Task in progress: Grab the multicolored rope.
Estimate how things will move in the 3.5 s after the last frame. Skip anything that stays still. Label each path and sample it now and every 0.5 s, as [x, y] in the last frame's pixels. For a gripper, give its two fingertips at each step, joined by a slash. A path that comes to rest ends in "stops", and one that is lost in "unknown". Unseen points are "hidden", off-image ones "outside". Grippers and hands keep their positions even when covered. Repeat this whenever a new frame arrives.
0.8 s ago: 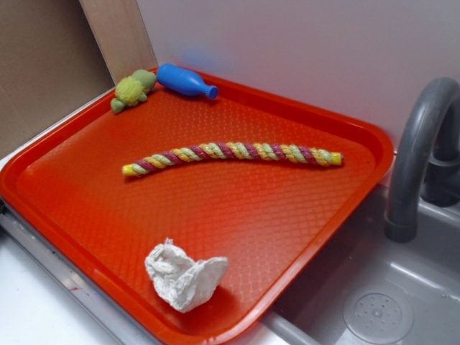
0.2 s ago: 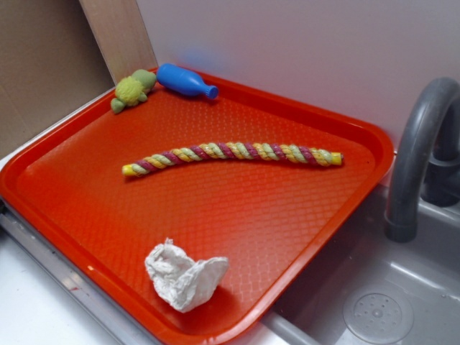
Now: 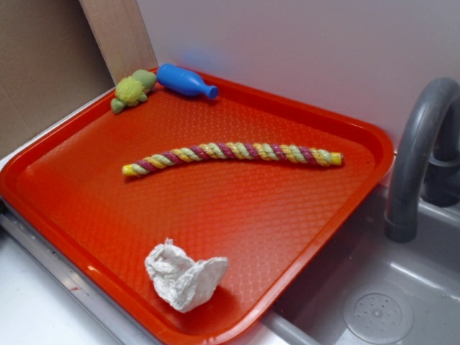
multicolored twisted rope: [233, 152] [233, 152] [233, 152] [233, 152] [233, 152] [232, 151] [229, 147] [187, 84]
robot's right gripper: outside [110, 12]/[120, 36] [185, 75]/[193, 102] [197, 132]/[204, 161] [193, 142]/[201, 168] [214, 153]/[218, 179] [200, 137]/[202, 153] [138, 49]/[145, 60]

